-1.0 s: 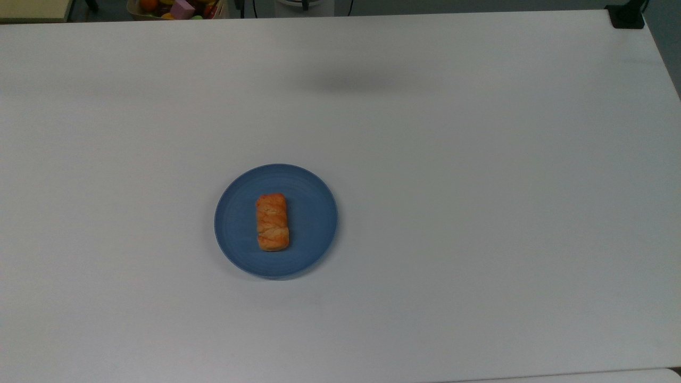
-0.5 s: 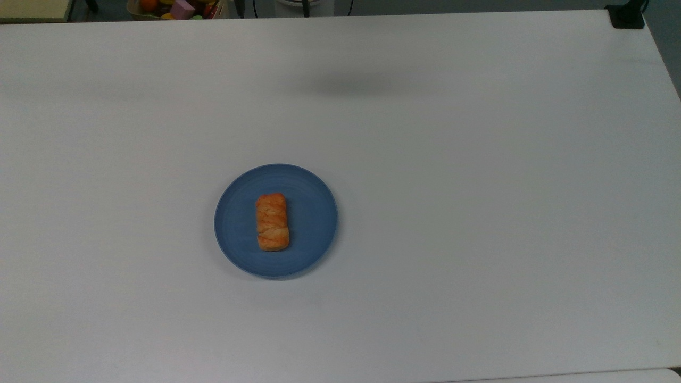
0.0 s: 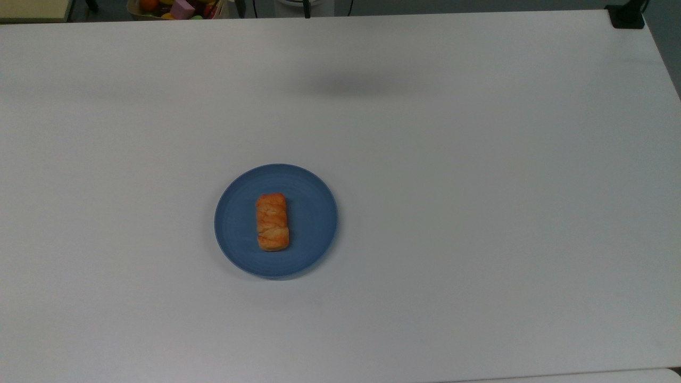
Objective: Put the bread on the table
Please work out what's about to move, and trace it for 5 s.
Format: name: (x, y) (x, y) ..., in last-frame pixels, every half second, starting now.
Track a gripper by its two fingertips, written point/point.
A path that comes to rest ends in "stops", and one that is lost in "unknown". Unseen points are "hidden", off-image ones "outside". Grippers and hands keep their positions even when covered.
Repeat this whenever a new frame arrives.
golden bread pastry: (272, 222) (272, 222) (272, 222) (272, 222) (272, 222) (272, 222) (273, 222) (270, 221) (242, 171) (213, 66) (196, 17)
gripper: (245, 14)/(304, 14) (245, 20)/(305, 18) (242, 52)/(302, 49) (226, 134)/(286, 131) (235, 192)/(289, 189) (247, 221)/(296, 217) (254, 224)/(291, 220) (265, 223)/(277, 222) (236, 172)/(250, 172) (208, 72)/(225, 71) (192, 24)/(208, 24)

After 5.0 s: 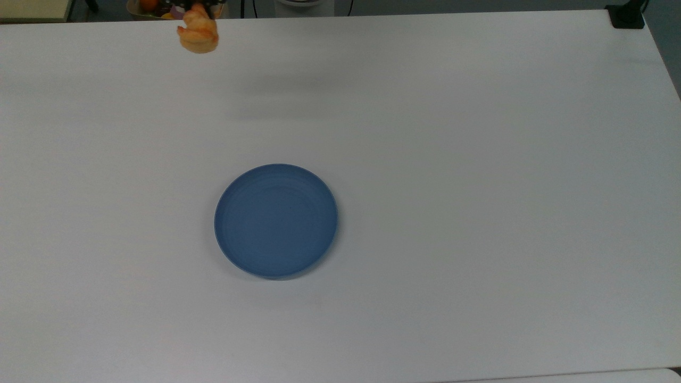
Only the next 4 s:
golden bread pastry: (197, 17) (104, 16) (69, 69) (75, 97) stops
gripper: (193, 24)/(209, 24) (102, 22)/(117, 20) (65, 73)/(80, 73) (70, 99)/(85, 97) (57, 95)/(97, 92) (50, 73)/(97, 73) (80, 9)/(133, 21) outside (250, 19)/(309, 18)

